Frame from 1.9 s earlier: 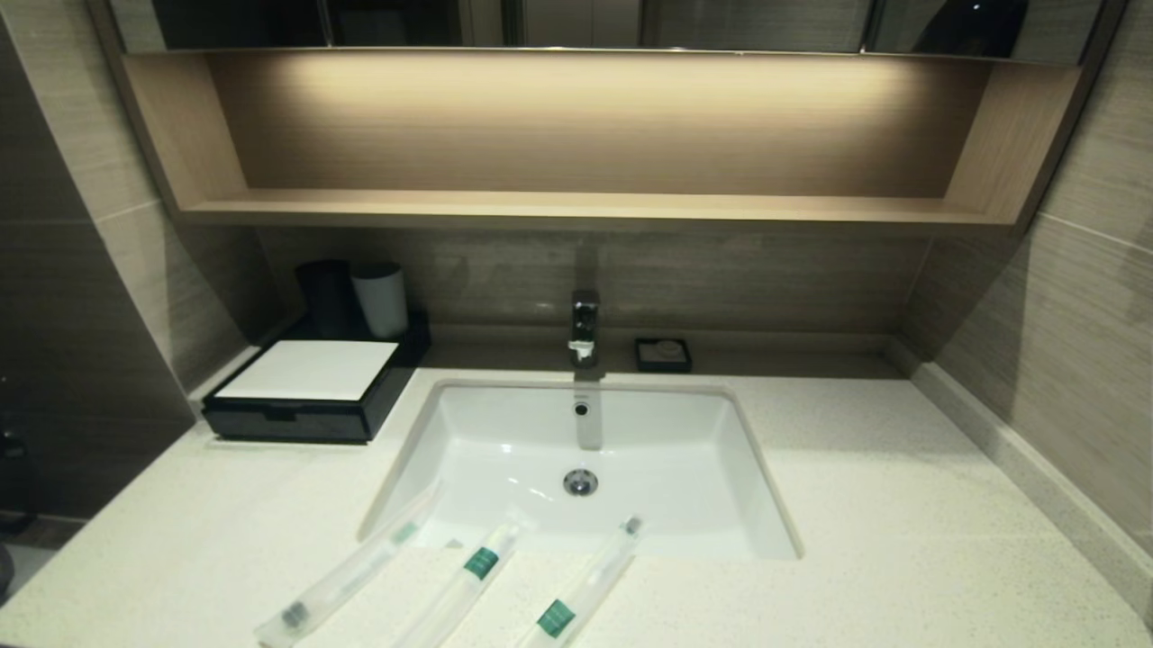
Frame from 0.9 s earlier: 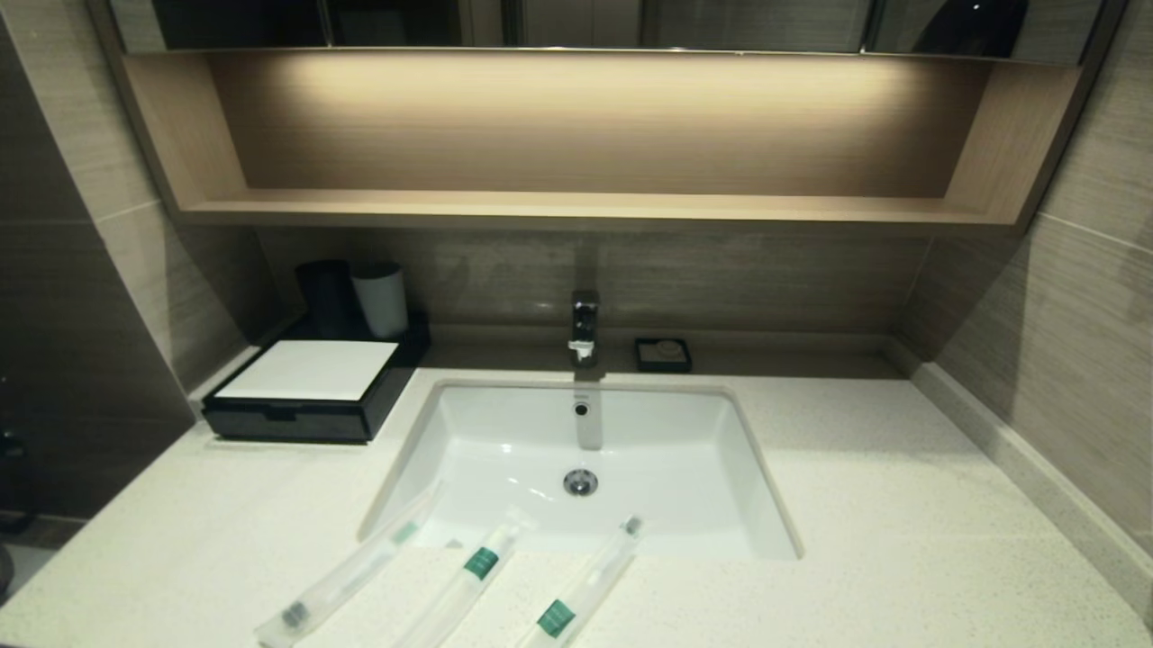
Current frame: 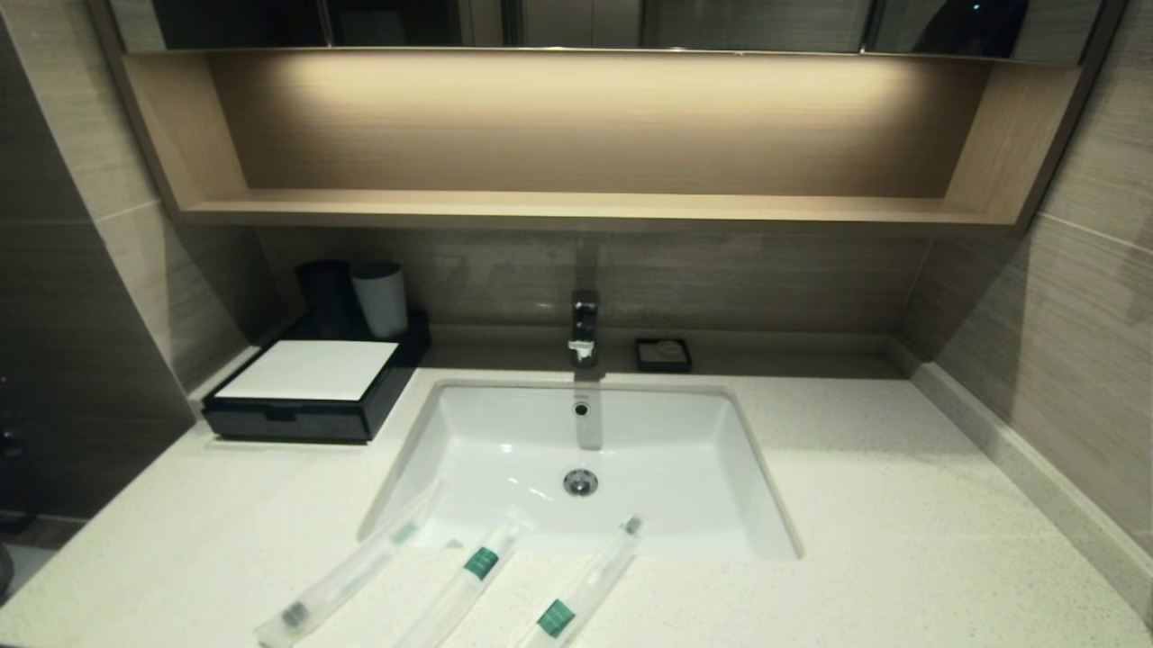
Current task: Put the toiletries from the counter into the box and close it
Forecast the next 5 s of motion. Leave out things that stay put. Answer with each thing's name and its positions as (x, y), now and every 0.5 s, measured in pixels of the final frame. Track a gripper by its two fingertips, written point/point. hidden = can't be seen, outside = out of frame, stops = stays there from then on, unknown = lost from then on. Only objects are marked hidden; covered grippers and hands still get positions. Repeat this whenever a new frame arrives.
robot's left gripper: outside outside outside outside outside (54, 442)/(58, 441) (140, 438)/(143, 438) (190, 404)/(193, 404) (224, 410)/(226, 410) (249, 419)/(251, 418) (253, 419)/(255, 419)

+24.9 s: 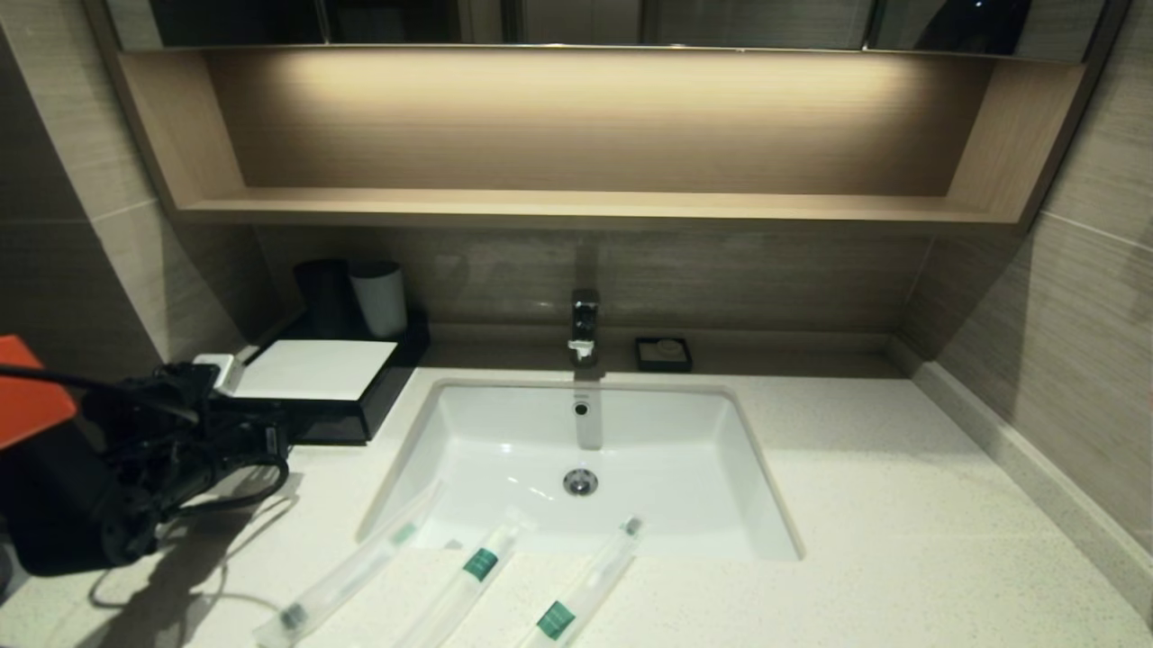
robot's left gripper: (283, 429)/(285, 429) (281, 433)/(283, 433) (280, 434)/(281, 434) (276, 435)/(278, 435) (271, 427)/(274, 427) (252, 405)/(254, 405) (209, 356)/(212, 356) (220, 375)/(222, 375) (252, 395)/(254, 396) (260, 417)/(262, 417) (262, 427)/(264, 427)

